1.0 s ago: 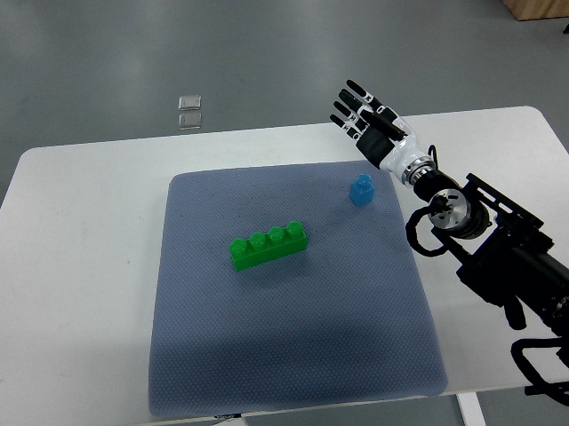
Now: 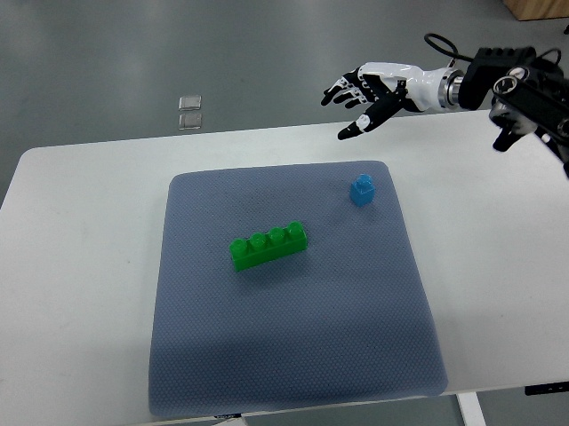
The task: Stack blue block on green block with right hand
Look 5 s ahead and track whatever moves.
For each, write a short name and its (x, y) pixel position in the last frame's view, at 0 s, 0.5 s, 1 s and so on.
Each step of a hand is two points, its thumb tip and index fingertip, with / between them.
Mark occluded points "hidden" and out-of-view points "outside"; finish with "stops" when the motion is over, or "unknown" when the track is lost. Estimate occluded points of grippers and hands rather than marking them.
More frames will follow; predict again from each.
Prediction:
blue block: (362, 190) (362, 190) (362, 190) (362, 190) (361, 190) (359, 189) (355, 185) (331, 160) (307, 135) (289, 121) (274, 169)
right robot hand: (340, 137)/(323, 103) (374, 145)/(340, 125) (369, 193)/(343, 171) (373, 204)/(351, 180) (371, 198)/(352, 179) (366, 193)/(348, 180) (359, 191)/(341, 179) (337, 166)/(316, 154) (315, 141)/(290, 129) (295, 126)/(269, 116) (280, 174)/(256, 164)

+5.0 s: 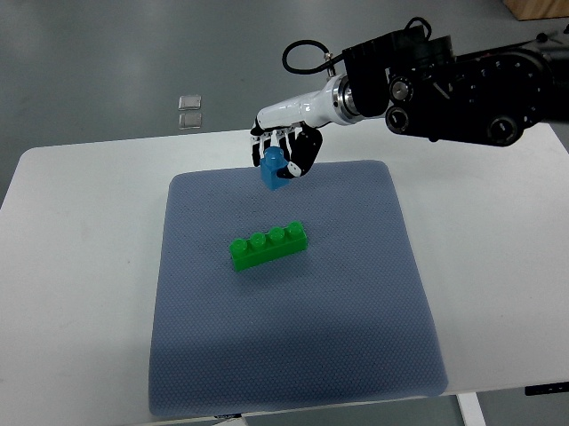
blue block: (274, 169) (271, 190) (273, 204) (275, 215) (278, 222) (281, 225) (283, 227) (284, 227) (284, 227) (285, 228) (279, 230)
right robot hand: (280, 174)/(256, 164) (276, 196)/(254, 185) (277, 210)/(256, 198) (280, 221)/(259, 209) (283, 227)/(262, 216) (285, 230)/(265, 220) (287, 234)/(268, 222) (286, 235)/(268, 223) (286, 239)/(268, 226) (287, 241)/(268, 227) (296, 249)/(267, 220)

